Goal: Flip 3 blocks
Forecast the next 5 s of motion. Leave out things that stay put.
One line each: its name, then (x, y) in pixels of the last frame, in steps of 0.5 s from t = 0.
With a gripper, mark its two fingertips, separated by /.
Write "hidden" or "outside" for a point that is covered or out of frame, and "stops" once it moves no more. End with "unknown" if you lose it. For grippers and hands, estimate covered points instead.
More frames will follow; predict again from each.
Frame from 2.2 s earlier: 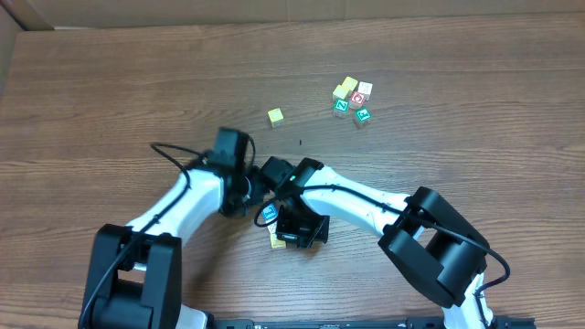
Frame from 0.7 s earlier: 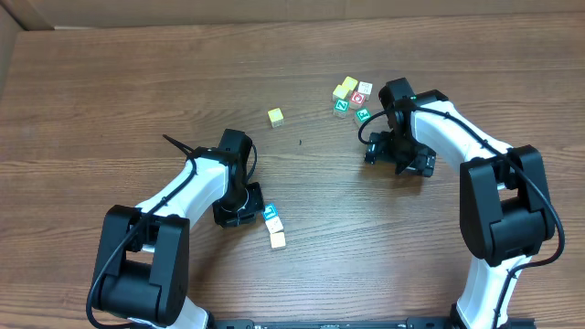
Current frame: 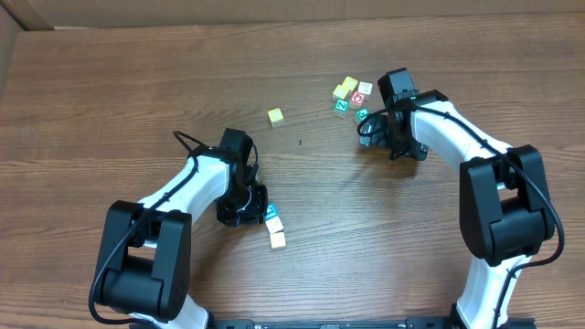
robot's left gripper: (259, 222)/(259, 222) (262, 220)/(262, 220) (261, 232)/(261, 232) (263, 225)/(263, 225) (260, 224)/(260, 224) (256, 186)/(256, 186) (271, 185)/(271, 185) (271, 194)/(271, 194) (272, 201)/(272, 201) (272, 200)/(272, 200) (246, 156)/(246, 156)

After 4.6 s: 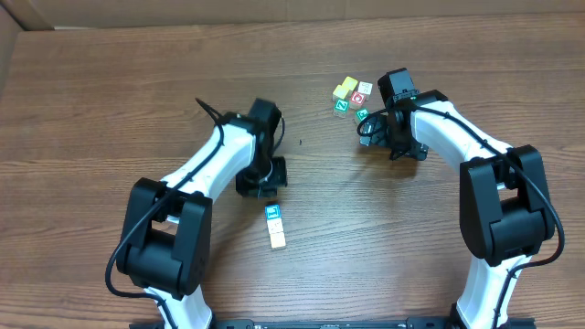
robot's left gripper: (272, 194)/(272, 194) (244, 157)/(244, 157) (267, 175)/(267, 175) (272, 195)/(272, 195) (277, 200)/(277, 200) (276, 201)/(277, 201) (279, 203)/(279, 203) (281, 204)/(281, 204) (282, 199)/(282, 199) (228, 165)/(228, 165) (194, 166)/(195, 166)
robot's right gripper: (370, 140)/(409, 150) (366, 139)/(404, 149) (384, 173)/(396, 176) (388, 166)/(429, 175) (383, 143)/(422, 154) (382, 136)/(420, 148) (382, 136)/(420, 148) (382, 136)/(420, 148) (382, 136)/(420, 148) (381, 132)/(419, 144) (378, 170)/(383, 172)

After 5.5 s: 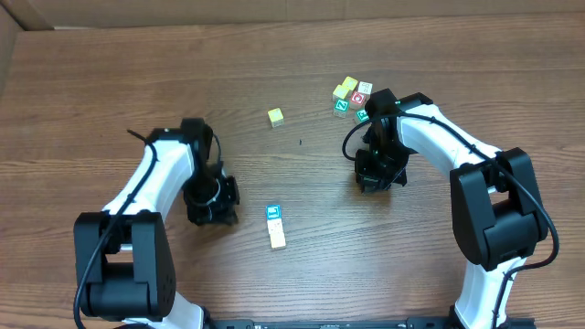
robot's left gripper: (234, 222)/(234, 222) (246, 239)/(246, 239) (261, 234)/(261, 234) (263, 229)/(263, 229) (264, 228)/(264, 228) (265, 227)/(265, 227) (261, 218)/(261, 218) (258, 212)/(258, 212) (261, 212)/(261, 212) (264, 211)/(264, 211) (258, 208)/(258, 208)
robot's right gripper: (365, 193)/(365, 193) (372, 179)/(379, 180) (359, 171)/(398, 176) (352, 148)/(390, 152) stops

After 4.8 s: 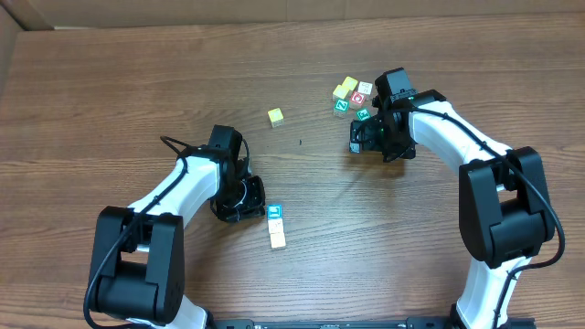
robot's left gripper: (261, 214)/(261, 214) (262, 188)/(262, 188) (261, 197)/(262, 197) (269, 201)/(269, 201) (269, 205)/(269, 205) (267, 190)/(267, 190) (209, 165)/(253, 154) (205, 163)/(248, 152) stops
robot's right gripper: (351, 147)/(389, 151) (351, 147)/(389, 151) (351, 147)/(389, 151) (351, 147)/(389, 152) (351, 147)/(389, 151) (351, 147)/(389, 152) (351, 147)/(389, 151) (351, 147)/(389, 151) (351, 147)/(389, 151) (351, 119)/(392, 121) (386, 98)/(436, 94)

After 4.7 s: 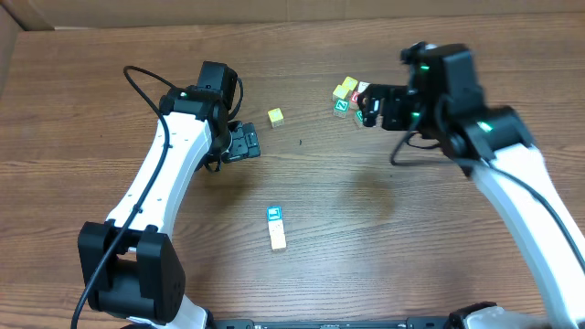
robot's left gripper: (205, 163)/(248, 152) (204, 162)/(248, 152) (204, 162)/(248, 152) (204, 162)/(248, 152) (204, 162)/(248, 152) (204, 162)/(248, 152) (204, 162)/(248, 152) (204, 162)/(248, 152) (204, 162)/(248, 152) (204, 162)/(248, 152) (188, 148)/(237, 134)
robot's right gripper: (361, 100)/(406, 101) (420, 111)/(473, 104) (535, 178)/outside (478, 194)/(556, 168) (455, 190)/(520, 171) (436, 182)/(484, 176) (425, 190)/(475, 180) stops

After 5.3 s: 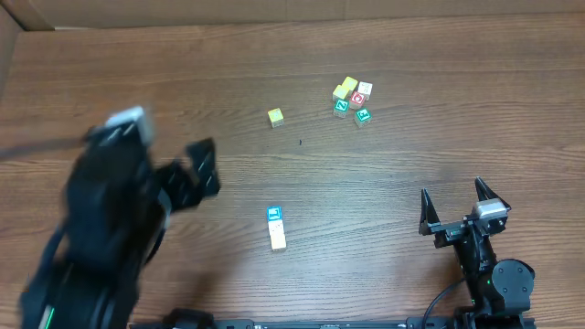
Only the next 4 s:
robot's left gripper: (150, 160)/(206, 143) (94, 247)/(155, 241) (102, 325)/(161, 308) outside (23, 264)/(91, 257) (72, 205)/(141, 206) (127, 183)/(181, 180) (156, 193)/(202, 184) (163, 195)/(212, 192)

